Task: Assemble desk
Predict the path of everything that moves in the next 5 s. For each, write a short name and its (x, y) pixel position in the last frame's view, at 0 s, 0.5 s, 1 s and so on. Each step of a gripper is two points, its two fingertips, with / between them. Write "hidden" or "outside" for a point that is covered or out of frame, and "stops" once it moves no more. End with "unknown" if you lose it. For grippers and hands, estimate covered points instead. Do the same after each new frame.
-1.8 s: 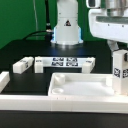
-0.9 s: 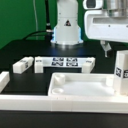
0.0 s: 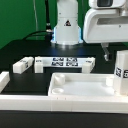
gripper: (112, 59)/outside (117, 59)/outside (120, 59)/outside (118, 59)/outside (120, 58)/outside (117, 58)/outside (112, 59)/outside (112, 60)/outside (114, 61)/outside (120, 61)/outside (120, 60)/outside

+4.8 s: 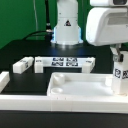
gripper: (121, 61)/outside (118, 60)/outside (117, 60)/outside (117, 60)/outside (113, 60)/outside (112, 62)/outside (113, 63)/outside (117, 63)/outside (118, 63)/outside (117, 62)/outside (118, 62)/outside

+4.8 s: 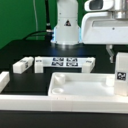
gripper: (118, 62)/outside (119, 61)/outside (115, 61)/outside (112, 61)/outside (112, 63)/outside (113, 64)/outside (120, 63)/outside (118, 63)/outside (116, 62)/outside (116, 61)/(127, 63) (118, 60)/(127, 63)

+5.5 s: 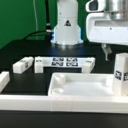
white desk leg: (122, 76) (122, 76) (122, 76) (122, 76) (122, 76) (121, 76) (116, 75) (115, 75) stops
white desk top: (89, 88) (89, 88) (89, 88) (89, 88) (89, 88) (88, 88) (85, 86) stops
gripper: (113, 60)/outside (112, 62)/outside (112, 63)/outside (112, 64)/outside (119, 63)/outside (116, 62)/outside (111, 62)/(124, 63) (104, 61)/outside (96, 41)/(121, 41) (95, 42)/(121, 42) (91, 48)/(113, 49)

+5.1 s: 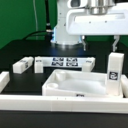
white desk leg: (89, 65) (89, 65) (89, 65) (89, 65) (89, 65) (89, 65) (89, 65) (89, 65) (88, 65) (88, 62) (88, 52)
gripper: (89, 50)/(111, 51) (85, 53)/(106, 53) (77, 56)/(96, 58) (76, 57)/(95, 59) (76, 59)/(93, 62) (79, 62)/(97, 63) (79, 63)/(96, 64) (79, 65)/(96, 67) (83, 66)/(91, 66) (84, 63)/(91, 64) (83, 54)/(91, 54)

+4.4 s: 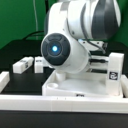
white desk leg: (88, 64) (89, 53) (86, 48) (86, 51) (84, 51) (77, 50) (69, 52) (62, 55) (52, 57) (51, 59) (52, 60)
gripper: (83, 65)/(91, 65) (83, 53)/(91, 53) (79, 50)/(88, 49) (80, 46)/(89, 45) (75, 40)/(86, 39) (73, 38)/(84, 36) (62, 35)/(74, 34) (60, 38)/(71, 38) (47, 39)/(59, 39) (46, 42)/(58, 43) (47, 44)/(58, 44)

